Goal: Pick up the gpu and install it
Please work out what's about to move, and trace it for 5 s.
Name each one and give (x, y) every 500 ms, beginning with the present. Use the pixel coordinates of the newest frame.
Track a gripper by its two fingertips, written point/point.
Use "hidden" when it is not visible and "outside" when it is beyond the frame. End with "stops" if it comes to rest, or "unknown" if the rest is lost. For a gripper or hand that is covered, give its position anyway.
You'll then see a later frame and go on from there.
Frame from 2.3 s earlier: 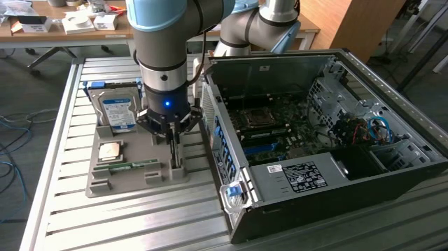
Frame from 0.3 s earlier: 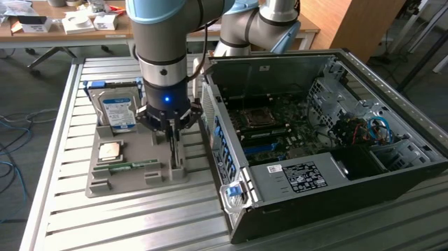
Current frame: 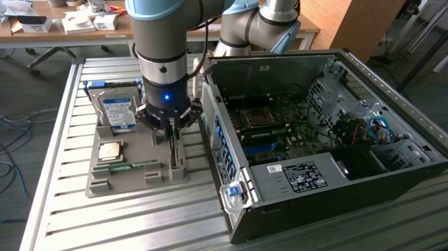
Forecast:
slim graphics card: (173, 135) (172, 132) (172, 130) (172, 128) (172, 124) (171, 121) (171, 117) (171, 113) (170, 109) (170, 105) (170, 101)
gripper: (178, 137)/(171, 138) (178, 135)/(170, 136) (178, 132)/(170, 133) (178, 130)/(170, 130) (177, 126)/(169, 127) (177, 123)/(169, 123) (177, 119)/(169, 119) (176, 115)/(168, 115) (176, 110)/(167, 111) (176, 106)/(167, 107) (175, 102)/(167, 103)

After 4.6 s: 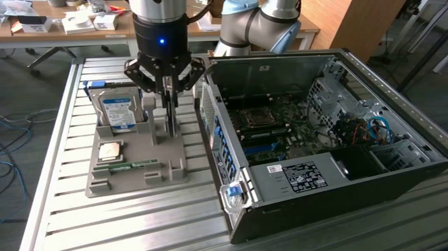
slim graphics card: (170, 104) (170, 100) (170, 97) (169, 93) (169, 92) (169, 91) (169, 86) (169, 83) (168, 79) (168, 76) (168, 74)
gripper: (176, 105)/(167, 106) (175, 101)/(166, 102) (175, 98)/(166, 98) (175, 94)/(166, 95) (175, 94)/(166, 95) (174, 93)/(165, 94) (174, 89)/(165, 90) (174, 85)/(165, 86) (174, 82)/(164, 82) (173, 79)/(164, 79) (173, 77)/(164, 78)

